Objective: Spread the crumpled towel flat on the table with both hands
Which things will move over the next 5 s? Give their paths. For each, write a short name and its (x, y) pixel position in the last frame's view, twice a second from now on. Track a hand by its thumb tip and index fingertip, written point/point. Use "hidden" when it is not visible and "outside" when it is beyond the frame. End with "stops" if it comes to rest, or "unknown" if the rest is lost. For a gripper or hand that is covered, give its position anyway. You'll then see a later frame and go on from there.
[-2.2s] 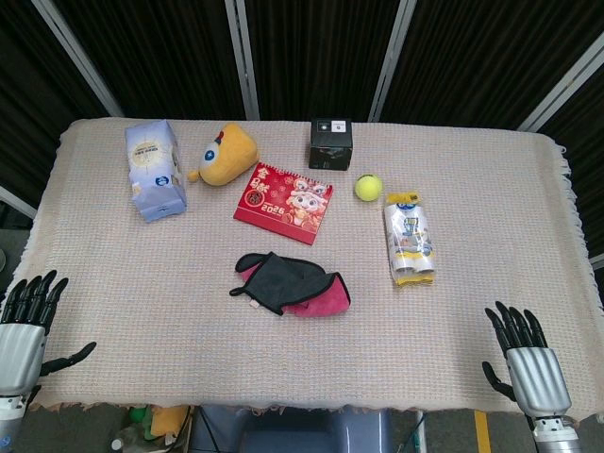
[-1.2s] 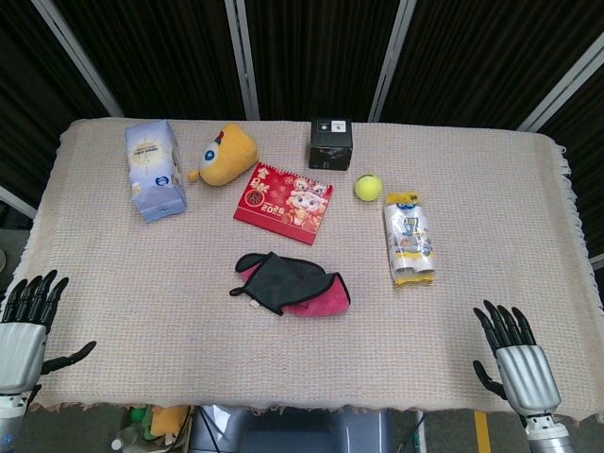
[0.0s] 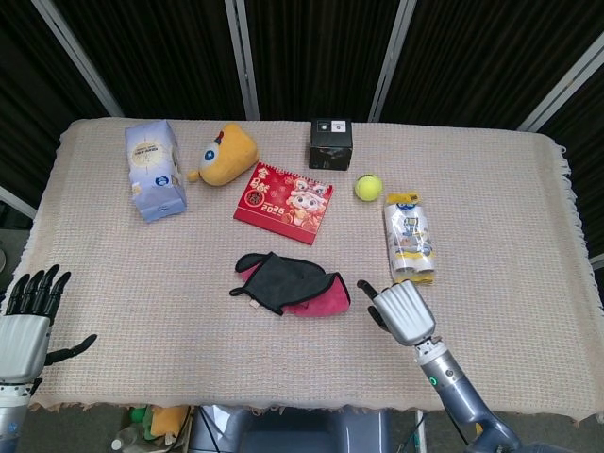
dark grey and pink towel: (293, 285) (293, 285) (293, 285) (293, 285) (293, 285) (293, 285) (293, 285) (290, 284) (287, 281) (283, 279) (282, 278)
left hand: (96, 335)/(70, 273) (96, 333)/(69, 270) (97, 331)/(72, 269) (98, 331)/(73, 269) (100, 332)/(75, 270) (103, 334)/(80, 272) (110, 335)/(91, 273) (135, 322)/(124, 270) (168, 307)/(165, 267) (201, 304)/(200, 272) (229, 302)/(230, 263)
right hand: (370, 307)/(359, 283) (348, 299)/(338, 276) (338, 298)/(329, 274) (334, 300)/(326, 278) (331, 302)/(323, 282) (336, 301)/(329, 284) (333, 295)/(327, 280) (323, 289)/(317, 274) (313, 280)/(307, 263) (302, 274)/(295, 254) (304, 272)/(297, 252)

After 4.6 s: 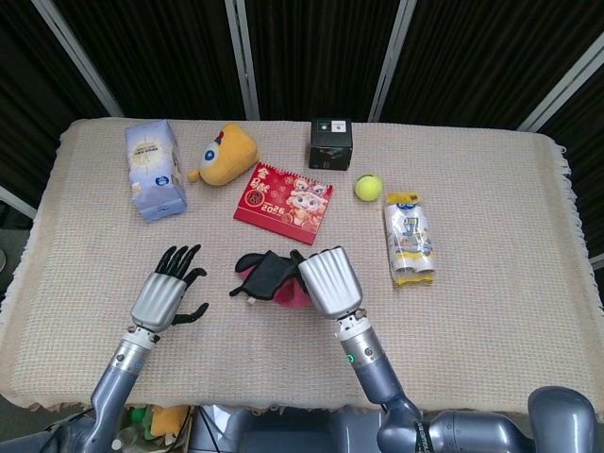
dark grey and pink towel: (282, 278) (282, 277) (284, 277) (286, 277) (288, 278) (291, 280) (293, 280) (293, 280) (293, 270) (294, 253) (295, 236)
left hand: (208, 304)/(206, 274) (234, 302)/(236, 260) (245, 296)/(243, 260) (254, 304)/(252, 270) (251, 298)/(252, 275) (249, 291)/(249, 278) (237, 283)/(236, 272) (224, 274)/(223, 260) (222, 255)/(220, 241) (231, 232)/(228, 217) (245, 216)/(240, 199)
right hand: (300, 273)/(293, 253) (305, 272)/(298, 252) (310, 273)/(303, 254) (313, 273)/(307, 254) (317, 272)/(312, 253) (322, 273)/(318, 256) (331, 277)/(328, 258) (342, 280)/(340, 261) (346, 268)/(346, 249) (344, 243)/(347, 222) (337, 217)/(342, 195)

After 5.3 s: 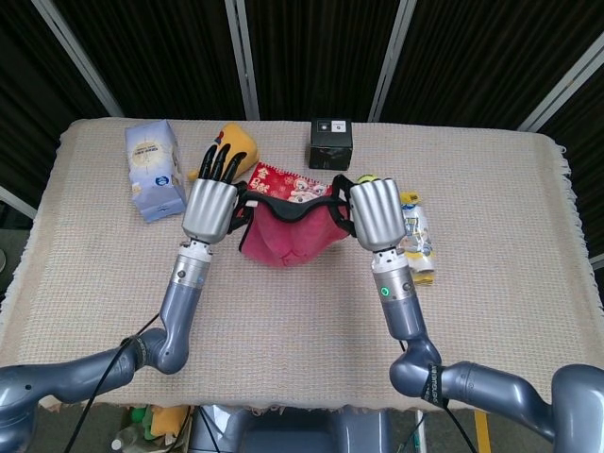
dark grey and pink towel: (293, 226) (299, 213) (302, 200) (304, 201) (305, 228) (304, 243) (302, 251) (301, 260) (298, 269) (296, 278) (295, 280)
left hand: (250, 208)/(245, 192) (249, 191)/(244, 174) (250, 181)/(246, 164) (252, 186)/(247, 170) (254, 221)/(250, 206) (242, 250)/(239, 234) (240, 272)/(238, 257) (240, 288)/(239, 277) (232, 302)/(231, 288) (223, 313)/(223, 300) (222, 318)/(226, 301)
right hand: (331, 206)/(337, 184) (338, 192)/(344, 171) (339, 181)/(346, 159) (341, 186)/(348, 165) (350, 214)/(357, 196) (352, 256)/(357, 238) (357, 284)/(361, 265) (359, 306)/(361, 288) (353, 323)/(354, 306) (349, 338)/(349, 322) (352, 341)/(351, 325)

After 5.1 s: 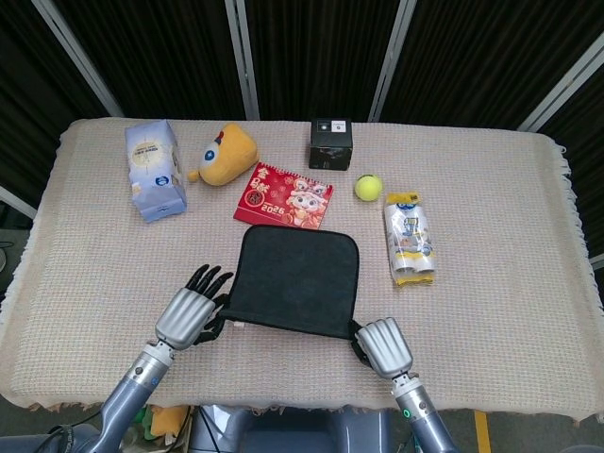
left hand: (222, 319)/(226, 301) (220, 319)/(230, 291) (216, 344)/(223, 287) (189, 338)/(186, 272) (162, 323)/(146, 255) (161, 322)/(145, 254) (162, 323)/(147, 255) (164, 324)/(149, 256) (166, 326)/(151, 258) (168, 328)/(154, 260) (169, 328)/(155, 261)
right hand: (353, 342)/(352, 326) (359, 345)/(345, 305) (361, 351)/(347, 310) (355, 358)/(343, 327) (339, 366)/(332, 340) (331, 363)/(322, 337) (325, 358)/(316, 332) (319, 356)/(311, 330) (315, 356)/(311, 331) (314, 352)/(314, 334) (314, 349)/(314, 335)

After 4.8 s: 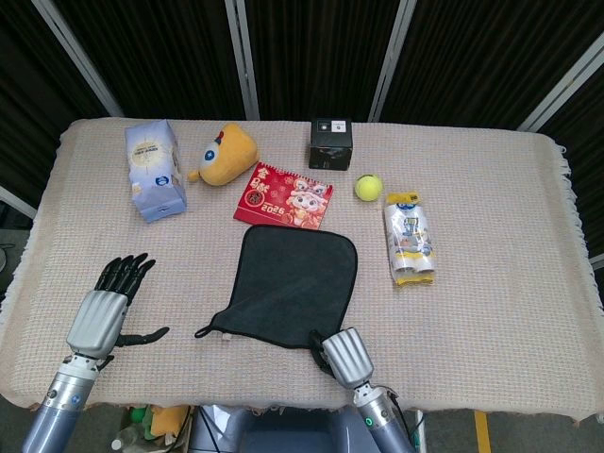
left hand: (169, 328)/(155, 260) (169, 328)/(156, 261) (170, 331)/(158, 263) (172, 332)/(160, 264) (174, 334)/(162, 266) (173, 334)/(161, 266) (176, 335)/(167, 269) (180, 330)/(186, 279) (194, 328)/(220, 296) (227, 346)/(256, 316) (235, 361)/(264, 334)
right hand: (312, 348)/(312, 334) (316, 351)/(317, 337) (330, 348)/(331, 334) (343, 345)/(344, 331) (348, 348)/(345, 333) (356, 350)/(346, 310) (389, 334)/(384, 294) (417, 326)/(415, 286) (423, 324)/(421, 286) stops

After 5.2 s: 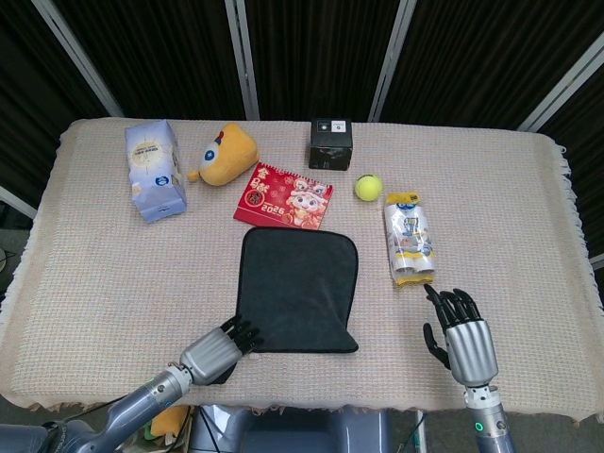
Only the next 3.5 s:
left hand: (234, 365)/(263, 340) (223, 370)/(253, 344) (217, 375)/(248, 349) (212, 379)/(243, 352) (208, 381)/(239, 355) (207, 383)/(232, 331) (181, 353)/(184, 288) (136, 335)/(121, 269)
right hand: (427, 324)/(426, 285) (427, 324)/(426, 285) (427, 324)/(426, 285) (426, 325)/(424, 286) (425, 326)/(423, 287) (425, 327)/(423, 287) (436, 331)/(436, 287) (455, 334)/(458, 286)

